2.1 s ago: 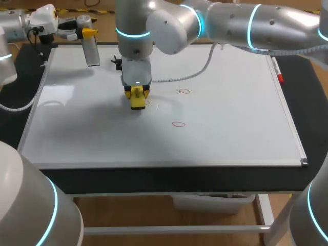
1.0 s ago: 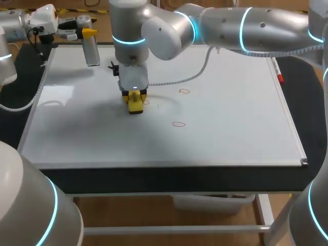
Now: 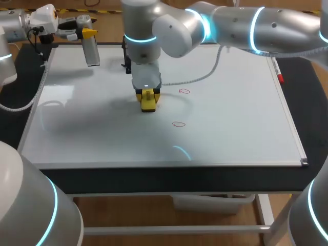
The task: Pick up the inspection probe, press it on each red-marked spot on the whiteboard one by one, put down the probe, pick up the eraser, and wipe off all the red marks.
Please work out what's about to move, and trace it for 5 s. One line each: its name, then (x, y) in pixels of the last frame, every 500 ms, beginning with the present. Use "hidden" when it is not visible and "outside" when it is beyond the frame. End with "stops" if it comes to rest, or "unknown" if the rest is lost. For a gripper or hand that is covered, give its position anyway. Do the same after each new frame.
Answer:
yellow whiteboard eraser: (148, 100) (160, 94) (172, 87) (184, 80) (211, 78) (236, 78) (251, 80) (254, 80) stops
grey inspection probe: (89, 42) (89, 42) (89, 42) (89, 42) (89, 42) (89, 42) (89, 42) (89, 42) (91, 43) (101, 48) (120, 56)
robot's left gripper: (93, 25) (93, 25) (93, 25) (93, 25) (93, 25) (93, 25) (93, 25) (93, 25) (93, 25) (104, 33) (124, 40)
robot's right gripper: (149, 99) (154, 99) (162, 87) (184, 79) (212, 76) (238, 77) (255, 80) stops

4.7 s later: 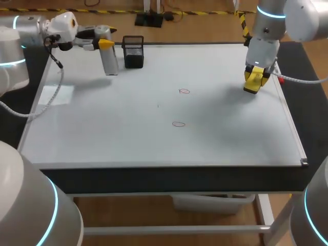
grey inspection probe: (107, 51) (129, 59) (152, 65) (169, 67) (177, 68) (183, 69) (184, 69) (184, 70) (184, 70) (183, 69) (171, 64)
robot's left gripper: (111, 35) (134, 43) (160, 49) (177, 51) (186, 53) (192, 54) (193, 55) (193, 56) (193, 56) (193, 55) (181, 48)

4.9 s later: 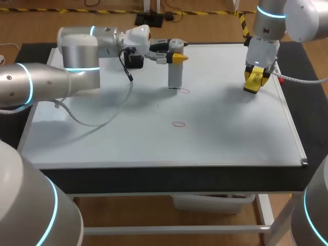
yellow whiteboard eraser: (254, 80) (254, 80) (254, 80) (254, 80) (254, 80) (249, 80) (232, 80) (207, 80) (184, 84) (173, 86) (172, 87)
grey inspection probe: (176, 64) (153, 62) (131, 60) (112, 58) (103, 57) stops
robot's left gripper: (185, 50) (165, 44) (138, 43) (115, 41) (108, 41) stops
robot's right gripper: (257, 81) (257, 81) (257, 81) (257, 81) (257, 81) (255, 80) (236, 79) (210, 80) (186, 83) (173, 85) (172, 86)

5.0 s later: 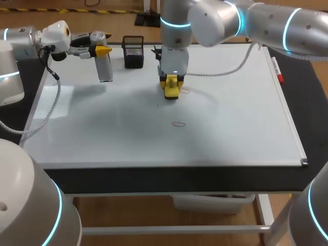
yellow whiteboard eraser: (172, 87) (174, 89) (177, 89) (184, 88) (192, 89) (203, 82) (219, 77) (243, 78) (255, 80) stops
robot's right gripper: (172, 86) (174, 88) (178, 89) (185, 88) (194, 88) (201, 81) (221, 76) (245, 77) (257, 80) stops

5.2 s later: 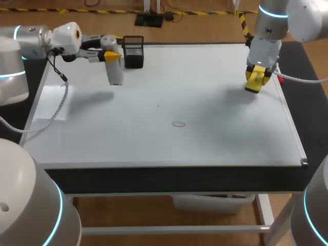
grey inspection probe: (112, 60) (134, 74) (156, 89) (170, 99) (176, 102) (178, 103) (179, 104) (179, 104) (179, 104) (176, 101) (160, 92)
robot's left gripper: (117, 45) (139, 59) (165, 75) (180, 87) (186, 90) (188, 90) (189, 92) (189, 92) (188, 92) (188, 91) (173, 78)

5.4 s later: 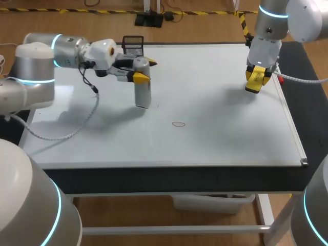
yellow whiteboard eraser: (256, 80) (256, 80) (256, 80) (256, 80) (253, 82) (234, 91) (208, 106) (186, 115) (172, 121) (167, 124) (168, 125)
grey inspection probe: (142, 83) (115, 75) (99, 70) stops
robot's left gripper: (151, 69) (123, 60) (105, 54) stops
robot's right gripper: (258, 80) (258, 80) (258, 80) (258, 80) (257, 81) (238, 89) (210, 102) (187, 112) (169, 119) (167, 121) (170, 122)

